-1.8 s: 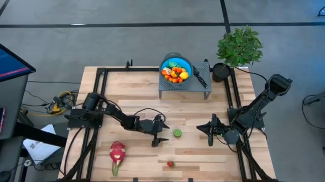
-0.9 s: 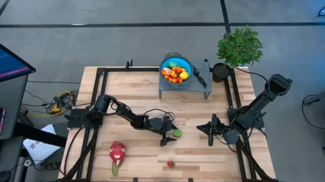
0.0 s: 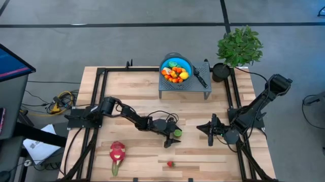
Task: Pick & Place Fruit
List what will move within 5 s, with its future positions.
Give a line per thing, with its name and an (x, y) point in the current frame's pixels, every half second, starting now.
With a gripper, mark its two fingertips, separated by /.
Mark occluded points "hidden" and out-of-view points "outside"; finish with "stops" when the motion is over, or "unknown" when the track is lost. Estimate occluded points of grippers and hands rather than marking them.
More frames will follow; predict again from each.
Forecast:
green kiwi half: (178, 133) (177, 134) (177, 134) (178, 118) (175, 89) (177, 72) (175, 68) (171, 68) stops
robot's left gripper: (182, 132)/(181, 142) (181, 133)/(181, 141) (181, 133)/(181, 140) (187, 125)/(185, 133) (181, 86)/(183, 94) (178, 61)/(181, 68) (181, 58)/(185, 64) (180, 59)/(185, 66) (184, 76)/(185, 80) (166, 107)/(166, 107) (155, 133)/(155, 133)

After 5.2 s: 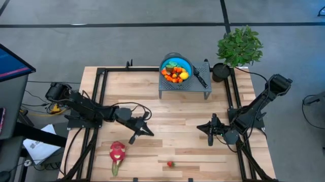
robot's left gripper: (154, 136)/(154, 136) (159, 132)/(156, 140) (160, 132)/(154, 144) (165, 144)/(158, 155) (170, 155)/(163, 166) (174, 158)/(167, 168) (173, 158)/(167, 169) (175, 159)/(169, 169) (176, 162)/(170, 171) (174, 164)/(171, 169) (174, 164)/(171, 169)

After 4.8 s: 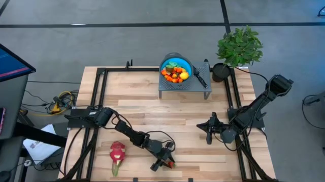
red strawberry: (172, 164) (175, 163) (182, 141) (180, 113) (176, 84) (174, 69) (173, 74) stops
robot's left gripper: (174, 164)/(171, 169) (176, 164)/(173, 168) (186, 143)/(184, 149) (185, 95)/(186, 101) (178, 70)/(181, 75) (175, 65)/(177, 70) (174, 65)/(178, 72) (178, 70)/(180, 76) (180, 75)/(182, 80) (172, 99)/(172, 102) (137, 123)/(135, 125)

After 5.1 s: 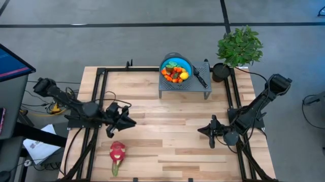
pink dragon fruit: (117, 156) (117, 156) (117, 156) (117, 156) (117, 156) (117, 156) (125, 157) (138, 159) (142, 158) (149, 155) (158, 147)
robot's left gripper: (136, 123)/(135, 125) (144, 128)/(144, 128) (151, 152)/(151, 152) (140, 157)/(140, 157) (107, 150)/(107, 150) (104, 156)/(104, 156) (113, 159)/(113, 159) (126, 164)/(126, 164) (133, 166)/(133, 166) (146, 161)/(146, 161) (156, 153)/(156, 153)

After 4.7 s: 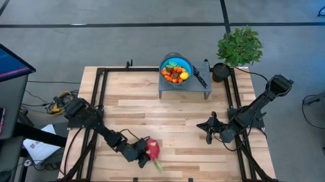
pink dragon fruit: (153, 152) (162, 144) (170, 136) (172, 134) (171, 134) (168, 134) stops
robot's left gripper: (150, 160)/(150, 160) (159, 149)/(159, 149) (164, 140)/(164, 140) (166, 136)/(166, 136) (166, 134)/(166, 134) (165, 129)/(165, 129) (166, 127)/(166, 127) (169, 124)/(169, 124) (181, 139)/(181, 139) (172, 146)/(172, 146) (163, 144)/(163, 144)

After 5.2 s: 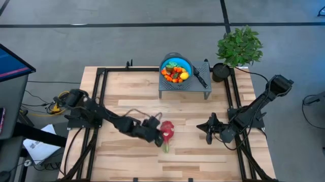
robot's left gripper: (163, 134)/(163, 134) (155, 124)/(155, 124) (144, 126)/(144, 126) (144, 122)/(144, 122) (150, 118)/(150, 118) (160, 118)/(160, 118) (174, 134)/(174, 134) (178, 149)/(178, 149) (166, 144)/(166, 144) (166, 142)/(166, 142) (163, 144)/(167, 146)
robot's right gripper: (197, 126)/(197, 126) (195, 126)/(195, 126) (196, 121)/(196, 121) (196, 122)/(196, 122) (196, 121)/(196, 121) (195, 115)/(195, 115) (196, 120)/(196, 120) (197, 120)/(197, 120) stops

